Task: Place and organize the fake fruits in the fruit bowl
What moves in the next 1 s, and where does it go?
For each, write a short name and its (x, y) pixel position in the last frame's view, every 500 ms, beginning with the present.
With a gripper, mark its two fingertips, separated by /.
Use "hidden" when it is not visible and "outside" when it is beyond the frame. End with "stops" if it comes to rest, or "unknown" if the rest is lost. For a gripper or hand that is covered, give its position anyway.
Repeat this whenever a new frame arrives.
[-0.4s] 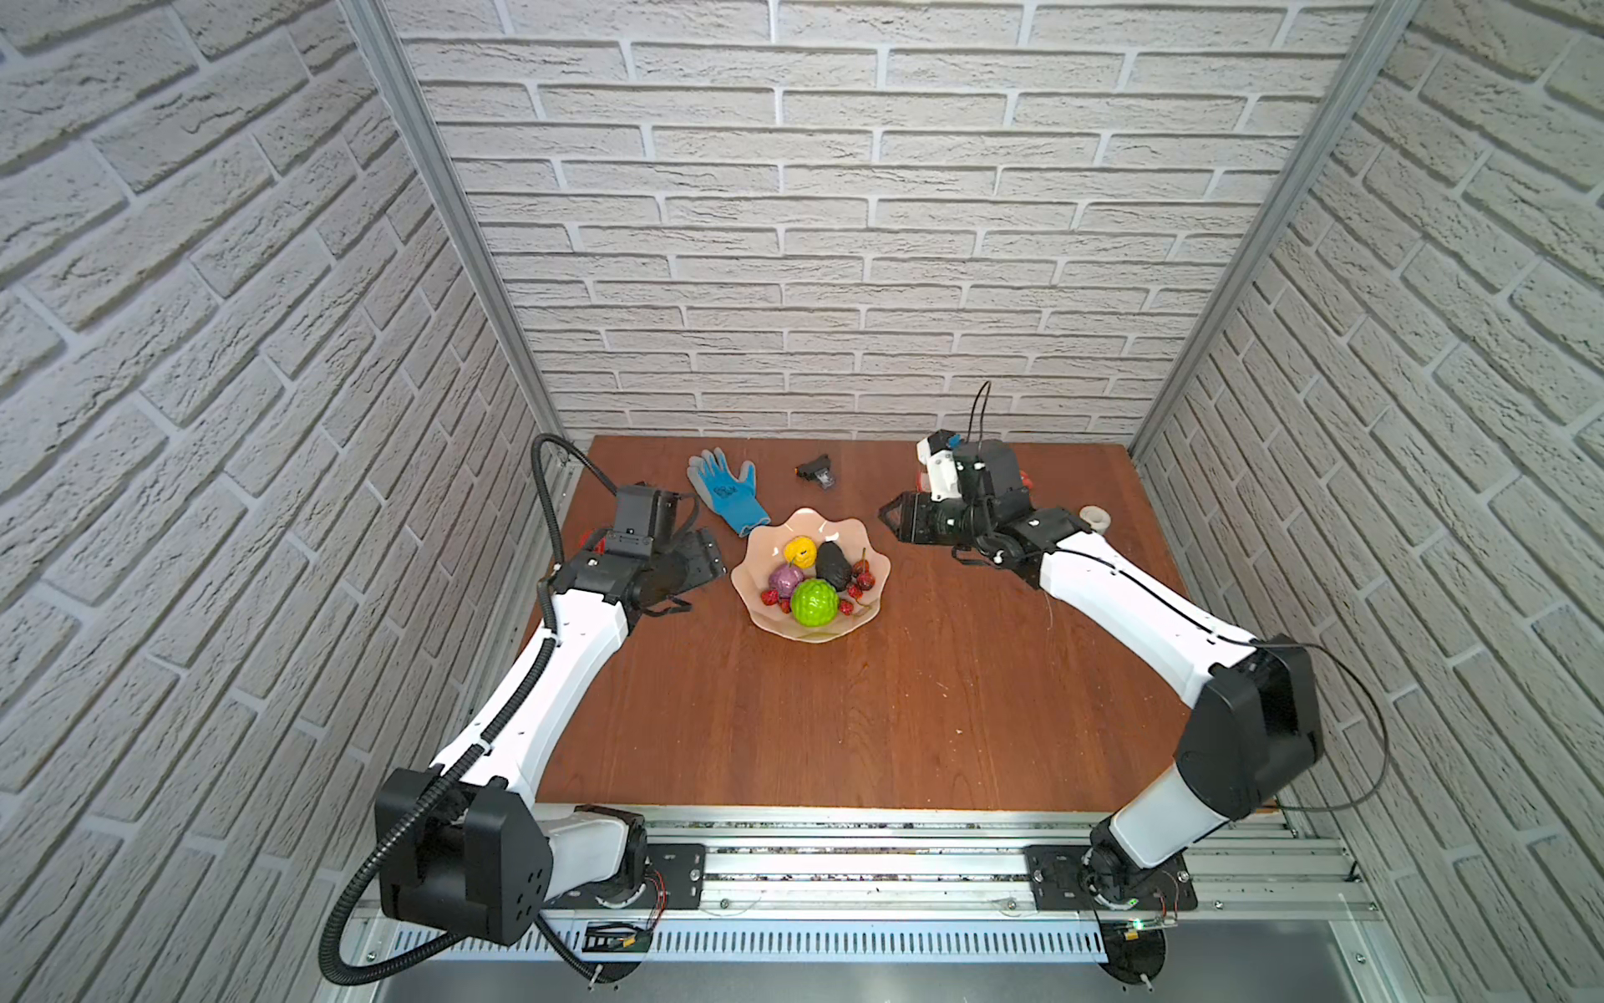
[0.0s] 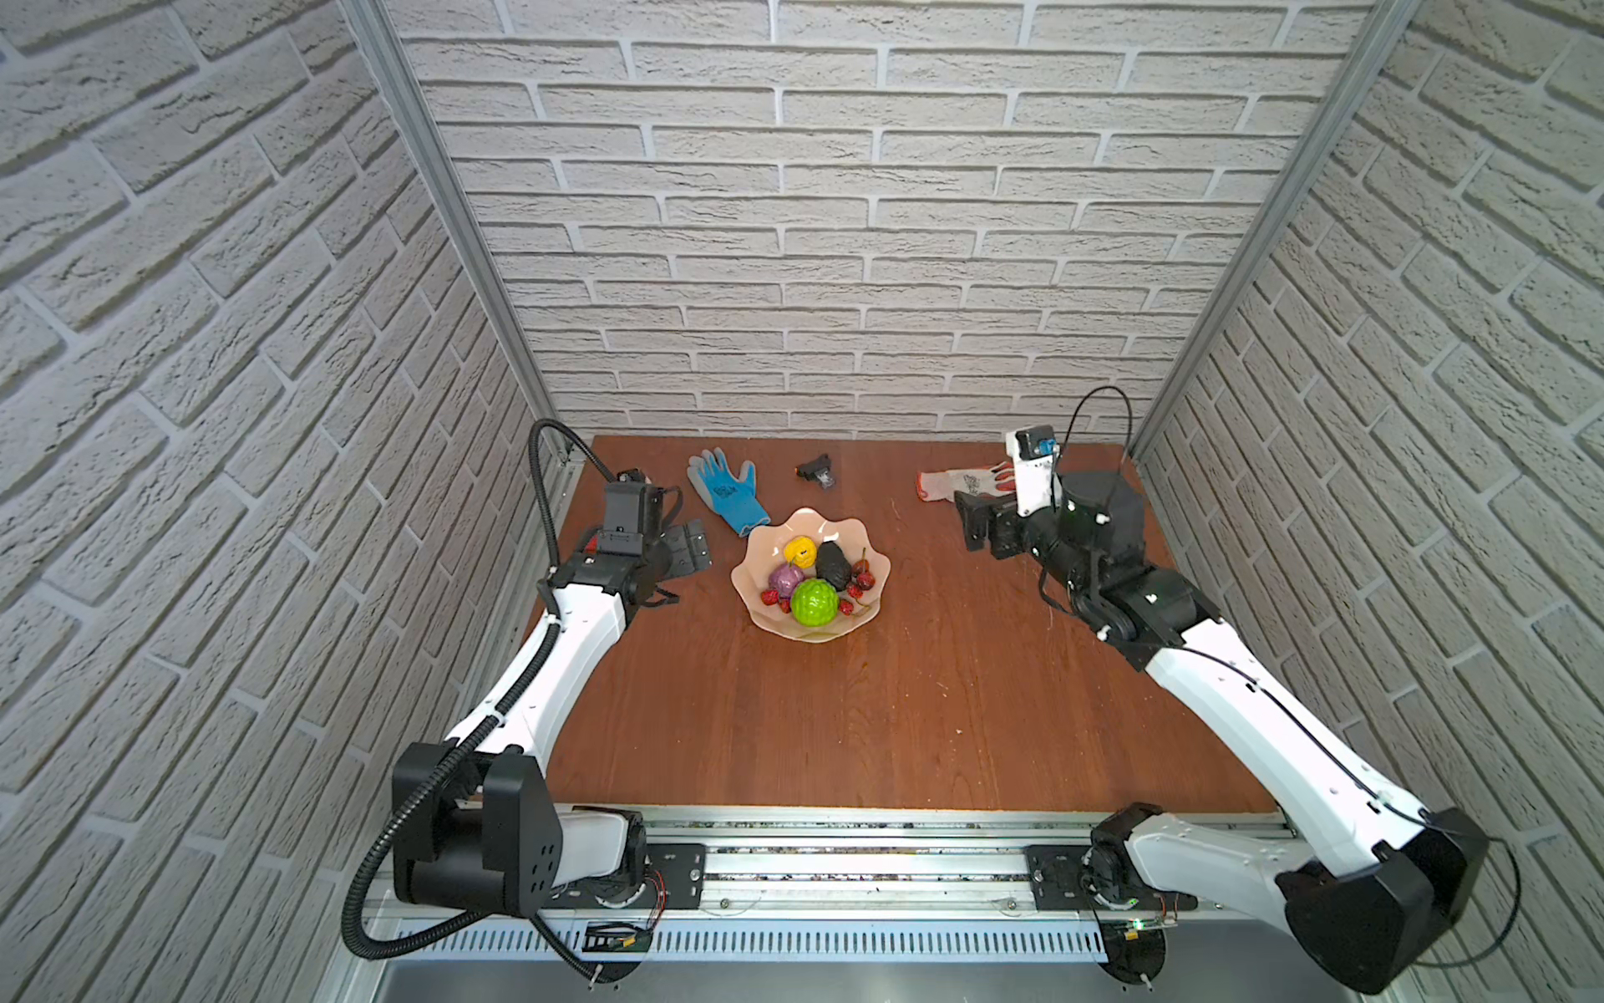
robot's left gripper: (639, 556)/(701, 540) (596, 591)/(660, 584) (593, 597)/(653, 588)
robot's right gripper: (959, 493)/(1024, 476) (1036, 577)/(1100, 577) (1010, 598)/(1067, 598)

